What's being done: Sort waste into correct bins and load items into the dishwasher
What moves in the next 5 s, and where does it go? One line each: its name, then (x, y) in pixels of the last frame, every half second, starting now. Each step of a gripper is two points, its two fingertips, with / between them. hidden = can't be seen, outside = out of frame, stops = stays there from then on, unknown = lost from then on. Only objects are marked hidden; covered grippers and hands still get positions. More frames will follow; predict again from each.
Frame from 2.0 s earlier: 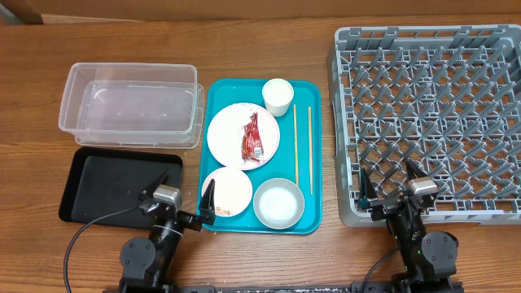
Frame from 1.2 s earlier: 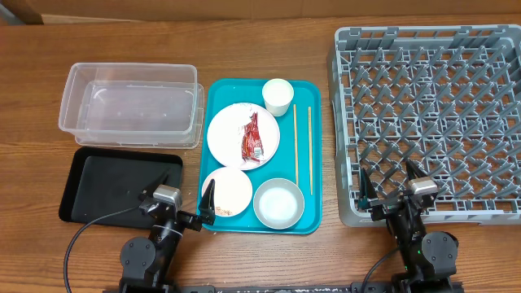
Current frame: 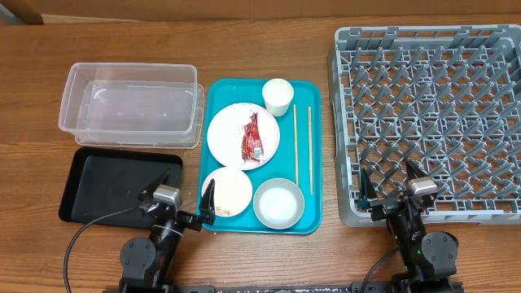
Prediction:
robot's right gripper: (363, 169)/(406, 161) (363, 169)/(406, 161) (363, 169)/(406, 161) (363, 169)/(406, 161) (363, 169)/(406, 161) (363, 169)/(406, 161) (363, 169)/(406, 161) (363, 169)/(406, 161) (363, 169)/(406, 161) (355, 173)/(393, 162) (354, 185)/(387, 164)

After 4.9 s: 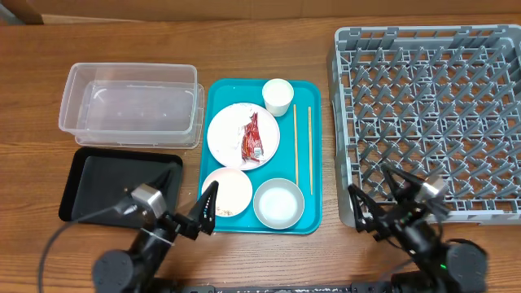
small pink bowl: (227, 191) (227, 191) (227, 191) (225, 188) (216, 189) (195, 183) (168, 167) (166, 164) (167, 164) (204, 143) (289, 81)
pale grey bowl: (278, 203) (278, 203) (278, 203) (274, 185) (280, 175) (285, 176) stops
white cup: (278, 97) (278, 97) (278, 97) (282, 92) (286, 90) stops
wooden chopstick: (296, 148) (296, 148) (296, 148) (296, 148) (303, 149) (308, 149) stops
white rice: (227, 193) (227, 193) (227, 193) (225, 189) (216, 191) (190, 192) (153, 189) (152, 196) (151, 199) (151, 197) (148, 192)
robot's left gripper: (175, 164)/(215, 181) (208, 160)/(240, 166) (238, 190)/(264, 189) (247, 185)/(248, 185) (244, 181)/(244, 181) (196, 164)/(196, 164) (161, 153)/(161, 153) (160, 155)/(160, 155) (161, 156)/(161, 156) (196, 139)/(196, 139) (325, 77)/(325, 77)
robot's right gripper: (350, 184)/(382, 163) (346, 168)/(379, 161) (339, 175)/(370, 173) (338, 177)/(370, 176) (338, 177)/(370, 176) (338, 177)/(370, 177) (338, 178)/(370, 177) (338, 178)/(370, 177) (338, 179)/(370, 179) (340, 178)/(368, 178) (332, 185)/(356, 180)

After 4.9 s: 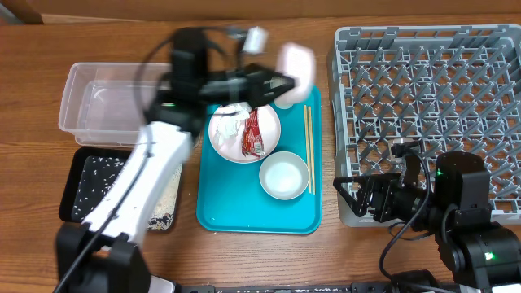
small pink bowl: (296, 72) (264, 120) (233, 169) (229, 185) stops
red wrapper: (252, 134) hidden hidden hidden hidden (252, 134) (251, 136) (224, 127) (183, 114) hidden (160, 114)
robot's left gripper: (298, 79)/(298, 79) (322, 99)/(322, 99) (255, 175)/(255, 175) (231, 178)/(253, 179) (242, 140)/(263, 142) (245, 143)/(252, 145) (237, 144)/(243, 144) (238, 129)/(238, 129) (157, 110)/(160, 108) (195, 99)/(217, 99) (229, 133)/(233, 134)
robot's right gripper: (334, 182)/(360, 179) (330, 192)/(353, 185) (332, 192)/(356, 186) (333, 192)/(361, 188) (333, 192)/(362, 188) stops

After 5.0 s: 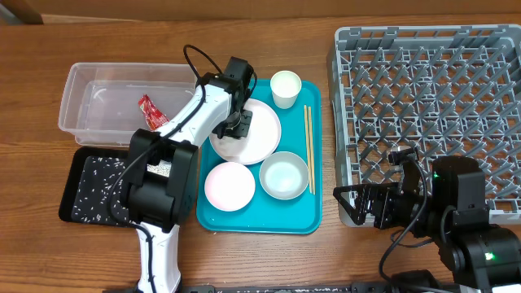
crumpled white napkin: (232, 125) (179, 112) hidden hidden (130, 111) stops
robot's left gripper: (229, 133)/(233, 134) (182, 100)/(183, 100) (153, 105)/(179, 98) (165, 121)/(196, 118) (141, 152)/(172, 150) (120, 181)/(178, 176) (129, 179)/(185, 175) (112, 141)/(175, 150) (153, 160)/(202, 172) (176, 170)/(217, 182) (176, 170)/(217, 182)
robot's right gripper: (334, 193)/(365, 189) (335, 193)/(365, 189) (335, 188)/(365, 184) (323, 163)/(353, 161) (318, 159)/(353, 158) (333, 161)/(372, 156) (331, 168)/(369, 165) (325, 166)/(363, 166) (319, 169)/(357, 171) stops

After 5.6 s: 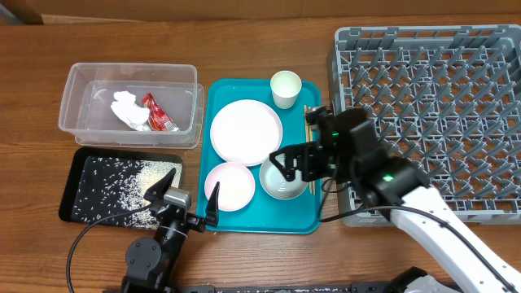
wooden chopstick: (308, 149) (306, 149) (305, 150) (304, 150) (308, 143) (328, 117) (357, 128) hidden (358, 146) stops
wooden chopstick: (312, 151) (312, 151) (312, 151) (312, 151) (312, 151) (312, 151) (312, 151) (312, 151) (312, 151) (321, 128) (338, 123)
robot's right gripper: (271, 157)/(302, 150) (293, 138)/(312, 139) (298, 138)/(310, 138) (301, 138)/(307, 138) (304, 128)/(304, 128) (332, 107)/(332, 107) (351, 115)/(366, 114) (298, 124)/(317, 120) (307, 136)/(317, 136) (312, 140)/(312, 140) (353, 97)/(353, 97)

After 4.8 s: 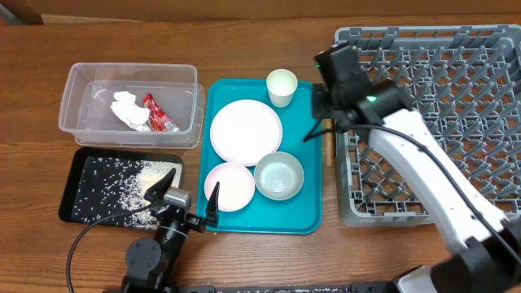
small pink bowl: (230, 186) (230, 186) (230, 186) (230, 186) (230, 186) (230, 186) (230, 186) (230, 186) (230, 186) (230, 186) (243, 188)
pale grey bowl: (278, 176) (278, 176) (278, 176) (333, 158) (401, 135) (470, 112) (475, 120) (444, 126) (427, 136) stops
wooden chopstick: (328, 111) (354, 141) (359, 146) stops
robot's right gripper: (332, 97)/(332, 97) (349, 121)/(362, 119) (288, 151)/(306, 149) (305, 183)/(305, 183) (349, 115)/(349, 115) (483, 122)/(483, 122) (490, 138)/(490, 138) (442, 138)/(459, 140) (299, 133)/(319, 132) (248, 186)/(262, 184) (297, 157)/(297, 157)

